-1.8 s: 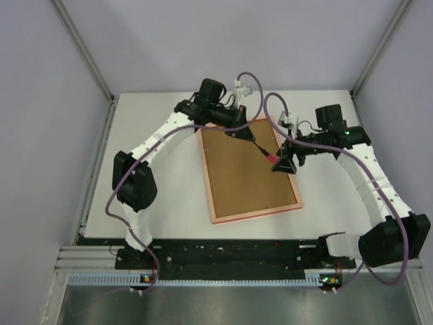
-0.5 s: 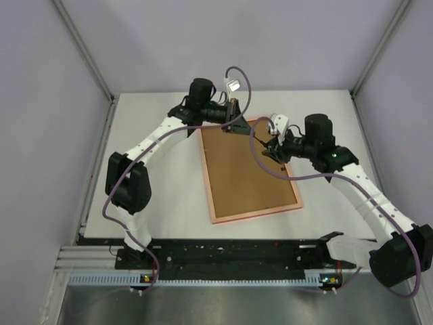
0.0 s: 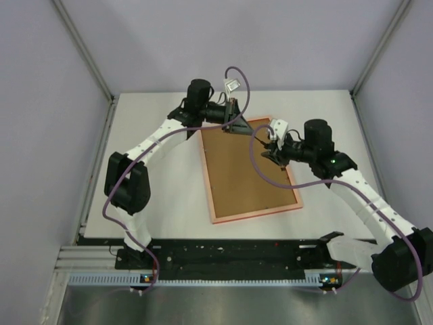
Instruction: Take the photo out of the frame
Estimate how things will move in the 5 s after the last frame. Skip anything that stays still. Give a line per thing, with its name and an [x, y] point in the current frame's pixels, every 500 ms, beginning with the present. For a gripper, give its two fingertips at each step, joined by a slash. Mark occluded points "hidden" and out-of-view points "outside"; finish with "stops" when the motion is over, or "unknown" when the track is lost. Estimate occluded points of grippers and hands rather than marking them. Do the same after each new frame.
red-handled screwdriver: [270, 148] [270, 150] [271, 152] [270, 154] [269, 157] [270, 159] [281, 156] [290, 151] [291, 142] [284, 138] [283, 136]
robot's left gripper: [255, 132]/[255, 132] [254, 131]/[254, 130] [224, 115]/[233, 112] [221, 131]/[236, 138] [229, 139]/[243, 147] [240, 148]/[252, 156] [233, 145]/[245, 152] [199, 136]/[215, 140] [197, 145]/[214, 148] [202, 146]/[213, 148] [207, 154]/[208, 154]
robot's right gripper: [262, 153]/[264, 148] [262, 149]/[265, 145] [269, 159]/[271, 155] [270, 162]/[272, 159] [263, 170]/[264, 167] [261, 165]/[263, 162] [269, 153]/[272, 150] [290, 160]/[294, 159] [289, 147]/[292, 146] [284, 147]/[287, 145] [288, 148]/[291, 145]

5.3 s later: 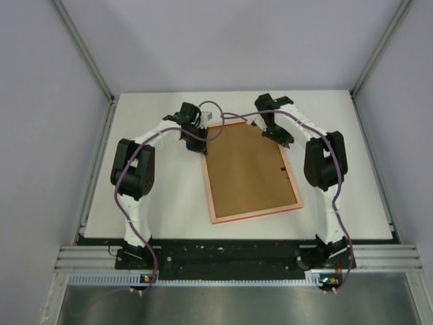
red-handled screwdriver: [280, 137] [280, 134] [279, 132] [279, 130] [278, 127] [261, 129] [252, 131] [249, 133] [248, 134] [253, 133] [268, 131]
robot's right gripper: [289, 146]/[291, 143] [290, 142]/[292, 138] [287, 141]/[290, 137] [285, 137]/[287, 133] [283, 136]/[285, 133] [262, 132]/[264, 129] [254, 139]/[256, 136] [251, 141]/[254, 138] [249, 142]/[252, 140] [248, 142]/[250, 139] [264, 140]/[267, 138]

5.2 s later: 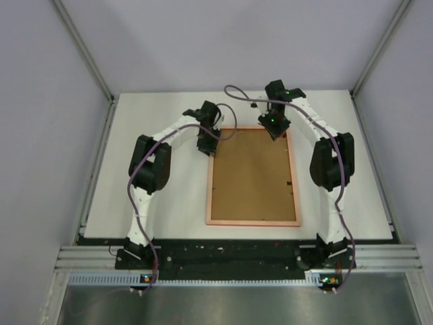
pink wooden picture frame: [252, 177] [252, 177] [252, 177] [252, 177] [252, 177] [250, 176] [246, 175] [242, 173] stops
red-handled screwdriver: [275, 129] [278, 130] [281, 131] [282, 131] [279, 129] [275, 126] [273, 126] [270, 126] [269, 128] [258, 132] [248, 140]
robot's left gripper: [210, 156]/[214, 157] [205, 154]/[215, 156] [197, 148]/[216, 154] [194, 161]/[213, 167] [201, 167]/[216, 172] [208, 166]/[213, 168] [210, 153]/[214, 156] [214, 143]/[217, 146] [206, 126]/[218, 137] [199, 150]/[210, 157] [201, 154]/[209, 159]
robot's right gripper: [274, 139]/[277, 137] [277, 138]/[280, 135] [279, 141]/[282, 138] [280, 140]/[283, 138] [274, 134]/[278, 132] [272, 135]/[275, 132] [271, 135]/[274, 133] [268, 134]/[271, 132] [267, 136]/[270, 134] [255, 141]/[257, 139] [245, 149]/[248, 148]

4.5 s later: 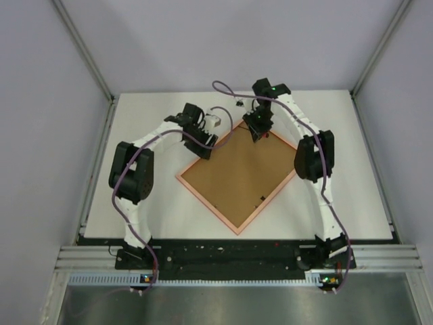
red-handled screwdriver: [257, 132] [247, 140] [246, 141] [246, 141] [245, 140] stops
robot's left gripper: [199, 151]/[209, 158] [201, 154]/[209, 159] [202, 153]/[208, 156] [200, 148]/[207, 152] [198, 144]/[205, 148] [200, 143]/[206, 147] [202, 150]/[209, 154] stops
robot's right gripper: [254, 141]/[257, 139] [244, 149]/[247, 148] [244, 154]/[247, 153] [244, 152]/[247, 151] [243, 151]/[246, 150] [243, 149]/[246, 148] [244, 149]/[247, 147] [245, 149]/[248, 147] [246, 150]/[249, 149] [247, 149]/[250, 147] [249, 147]/[252, 145]

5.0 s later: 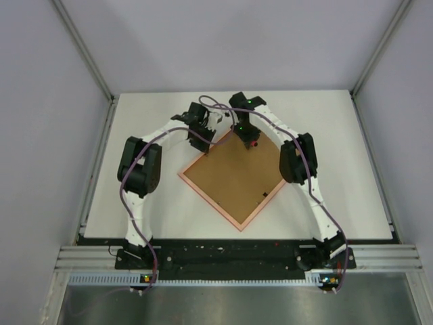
red-handled screwdriver: [246, 137] [247, 137] [250, 137] [252, 136] [255, 132] [250, 132] [249, 134] [250, 137] [247, 138] stops
robot's right gripper: [249, 147]/[252, 145] [249, 147]/[253, 145] [251, 146]/[254, 145] [251, 146]/[254, 145] [256, 138]/[260, 137] [254, 140]/[257, 138] [247, 142]/[250, 140] [250, 148]/[253, 146] [247, 150]/[250, 147] stops

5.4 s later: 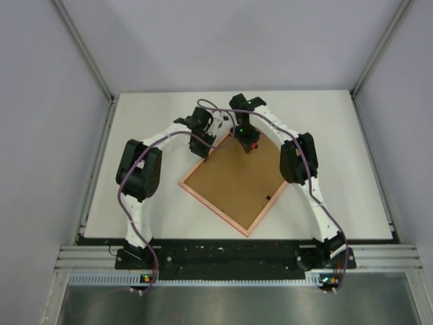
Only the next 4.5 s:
pink wooden picture frame: [242, 176] [245, 174] [251, 171] [256, 169] [255, 174] [255, 177] stops
red-handled screwdriver: [245, 141] [245, 142] [245, 141] [245, 140] [247, 140] [252, 136] [260, 131] [265, 132] stops
robot's left gripper: [204, 158]/[207, 159] [207, 159]/[210, 160] [214, 160]/[217, 161] [216, 160]/[219, 161] [215, 164]/[219, 165] [214, 164]/[221, 167] [221, 149]/[230, 154] [223, 154]/[227, 157] [225, 151]/[228, 153] [227, 150]/[229, 154]
robot's right gripper: [248, 151]/[251, 149] [247, 152]/[251, 150] [248, 151]/[252, 149] [247, 149]/[250, 148] [246, 143]/[249, 142] [248, 147]/[251, 146] [260, 136]/[262, 134] [262, 140]/[264, 138] [269, 138]/[271, 136] [266, 142]/[267, 139]

